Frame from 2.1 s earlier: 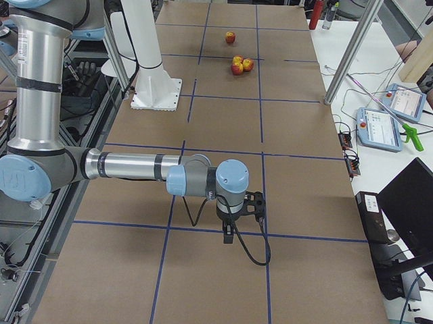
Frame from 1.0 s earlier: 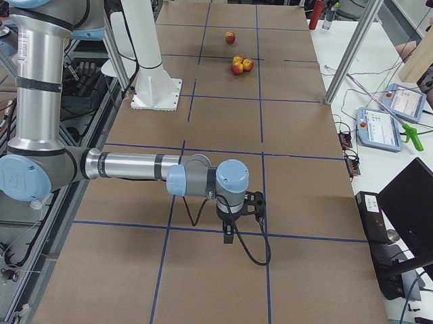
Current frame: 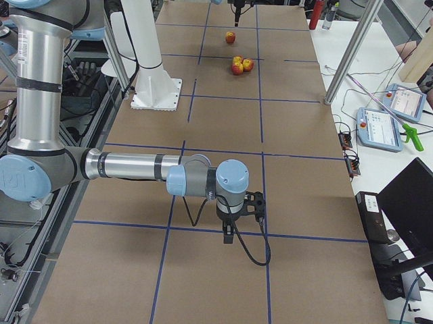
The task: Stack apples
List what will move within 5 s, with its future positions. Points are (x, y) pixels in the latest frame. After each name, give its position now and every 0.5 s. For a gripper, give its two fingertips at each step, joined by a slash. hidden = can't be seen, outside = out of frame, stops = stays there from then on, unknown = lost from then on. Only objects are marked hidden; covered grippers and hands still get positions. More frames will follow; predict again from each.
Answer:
red-yellow apple: (230, 38) (230, 38) (230, 38) (230, 38) (231, 38) (231, 38) (238, 42) (242, 47) (241, 51) (241, 55) (241, 55)
robot's left gripper: (238, 25)/(236, 30) (236, 28)/(234, 34) (231, 35)/(230, 41) (231, 37)/(230, 44) (231, 39)/(230, 46) (233, 42)/(232, 47) (242, 44)/(241, 50) (241, 51)/(240, 56) (241, 56)/(240, 61) stops

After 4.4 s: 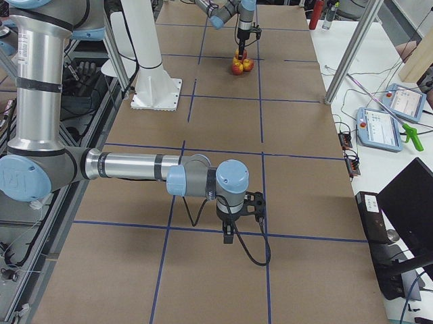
robot's left gripper: (241, 57)/(241, 62) (241, 58)/(241, 63) (241, 59)/(241, 64) (241, 59)/(240, 64) (241, 56)/(240, 63) (238, 45)/(238, 52) (243, 32)/(242, 39) (250, 11)/(246, 18) outside outside/(235, 0) outside/(234, 2)

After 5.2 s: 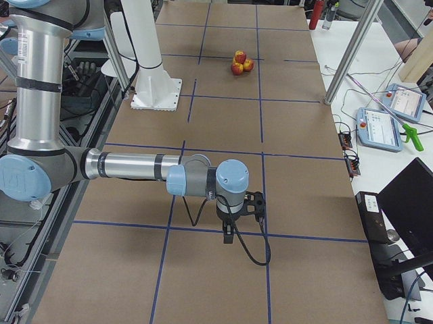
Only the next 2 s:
robot's left gripper: outside/(234, 2) outside/(235, 3) outside/(236, 1) outside outside

